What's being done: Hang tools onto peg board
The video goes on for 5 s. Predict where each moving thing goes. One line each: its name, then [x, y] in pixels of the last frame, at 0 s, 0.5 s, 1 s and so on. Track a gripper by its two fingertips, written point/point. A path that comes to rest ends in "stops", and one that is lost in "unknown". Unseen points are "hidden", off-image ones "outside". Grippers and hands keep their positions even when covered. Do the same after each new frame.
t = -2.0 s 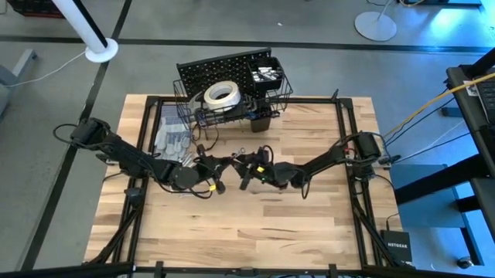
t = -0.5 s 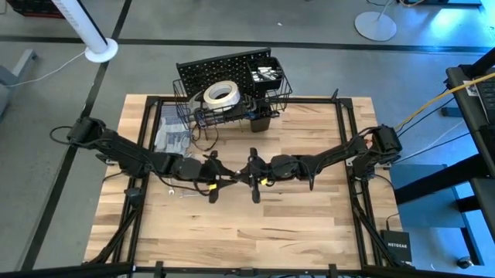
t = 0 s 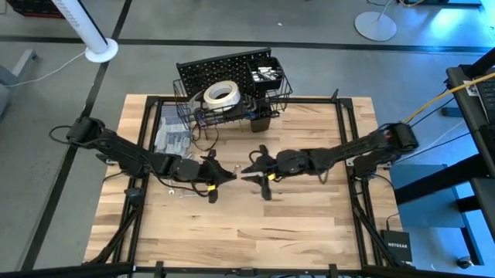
small silver wrench: [235, 171] [237, 172] [237, 171] [238, 164] [240, 156] [241, 148] [242, 140] [243, 134] stops
robot's left gripper: [236, 177]/[237, 177] [240, 177]/[240, 177] [240, 176]/[240, 177] [231, 173]/[231, 177] [212, 176]/[213, 180] [212, 176]/[214, 180] [213, 176]/[214, 180] [213, 176]/[214, 180] [213, 176]/[214, 180] [212, 176]/[213, 180] [195, 183]/[197, 192]
robot's right gripper: [240, 179]/[240, 174] [237, 177]/[238, 170] [234, 175]/[234, 174] [236, 172]/[236, 172] [242, 158]/[242, 158] [244, 146]/[244, 146] [246, 141]/[246, 141] [244, 136]/[244, 136] [242, 133]/[245, 130] [247, 146]/[250, 141] [258, 200]/[259, 193]

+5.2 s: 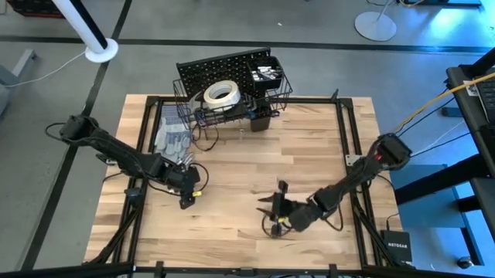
slim silver wrench: hidden [191, 195] [191, 195] hidden hidden hidden hidden [217, 202] stops
robot's left gripper: [194, 187]/[196, 195] [202, 188]/[204, 195] [217, 187]/[218, 194] [195, 187]/[197, 194] [202, 187]/[203, 194] [210, 193]/[210, 193] [229, 197]/[229, 197] [210, 195]/[211, 202] stops
robot's right gripper: [256, 207]/[258, 199] [253, 207]/[254, 200] [252, 205]/[253, 198] [252, 205]/[253, 198] [251, 204]/[253, 197] [251, 205]/[252, 198] [249, 202]/[250, 194] [232, 199]/[232, 193] [228, 200]/[228, 200] stops

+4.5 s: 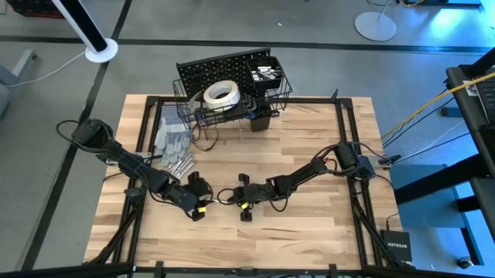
slim silver wrench: [219, 202] [220, 200] [220, 198] [229, 189] [242, 177] [246, 175] [245, 176] [238, 179] [233, 182] [233, 182] [226, 175]
robot's left gripper: [213, 193]/[214, 201] [211, 197]/[211, 202] [212, 198]/[212, 198] [222, 192]/[222, 192] [239, 177]/[239, 177] [242, 178]/[242, 178] [242, 178]/[242, 178] [235, 171]/[236, 179] [237, 177]/[237, 185] [237, 180]/[237, 181] [225, 173]/[225, 173]
robot's right gripper: [230, 201]/[230, 200] [230, 201]/[230, 200] [239, 197]/[239, 197] [253, 185]/[254, 185] [243, 184]/[244, 175] [240, 177]/[240, 171] [240, 176]/[240, 175] [236, 182]/[236, 182] [229, 185]/[229, 184] [228, 187]/[229, 184] [235, 187]/[235, 181]

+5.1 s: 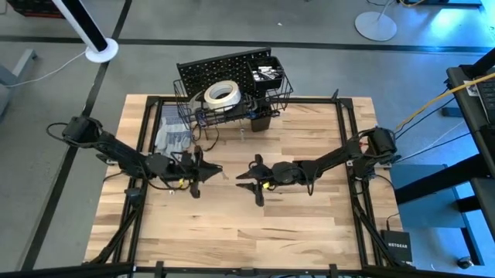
slim silver wrench: [224, 174] [224, 175] [226, 176] [235, 171] [246, 152] [247, 145] [243, 144] [243, 143] [245, 142] [247, 137] [242, 133]
robot's left gripper: [222, 170]/[222, 170] [223, 171]/[223, 171] [223, 171]/[223, 172] [220, 167]/[220, 173] [213, 170]/[215, 175] stops
robot's right gripper: [235, 184]/[236, 178] [224, 184]/[225, 178] [222, 181]/[222, 180] [239, 175]/[239, 174] [248, 157]/[248, 156] [249, 151]/[249, 150] [244, 153]/[244, 153] [247, 153]/[247, 152] [246, 150]/[246, 149] [249, 145]/[249, 145] [245, 141]/[245, 140]

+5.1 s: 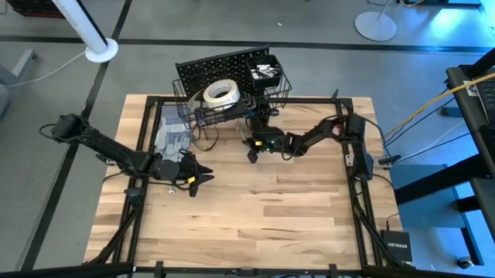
medium silver wrench: hidden hidden hidden hidden hidden [186, 169] [186, 169] [189, 171] [189, 171] [191, 171] [204, 168]
shiny open-end wrench: [170, 182] [170, 182] [170, 182] [170, 182] [170, 182] hidden hidden [197, 179] [203, 182] stops
large silver wrench: hidden hidden hidden [183, 164] hidden [183, 164] [183, 164] [193, 166] stops
robot's left gripper: [213, 172]/[214, 177] [213, 172]/[214, 176] [213, 169]/[214, 174] [207, 164]/[209, 169] [175, 171]/[179, 175] [166, 186]/[172, 187] [167, 183]/[173, 184] [170, 183]/[171, 183] [176, 183]/[176, 183] [181, 183]/[181, 183] [201, 180]/[201, 180]
robot's right gripper: [244, 139]/[244, 139] [245, 135]/[246, 133] [250, 149]/[253, 142] [263, 188]/[264, 179] [260, 216]/[262, 206] [260, 219]/[261, 209] [259, 217]/[261, 208] [260, 217]/[261, 208] [259, 217]/[261, 208] [259, 215]/[261, 206] [259, 211]/[261, 202]

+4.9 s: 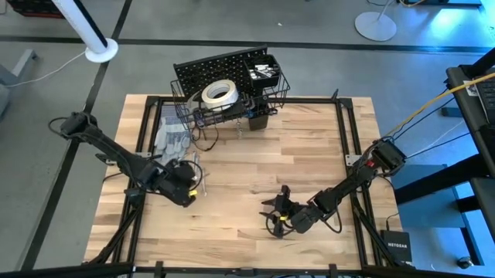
medium silver wrench: [197, 170] [232, 160] [236, 140] [235, 135] [236, 130] stops
robot's left gripper: [194, 182]/[195, 182] [228, 163]/[228, 163] [235, 146]/[235, 146] [231, 139]/[231, 139] [231, 134]/[231, 134] [230, 132]/[231, 133] [222, 151]/[225, 156] [202, 186]/[205, 190] [202, 183]/[207, 185] stops

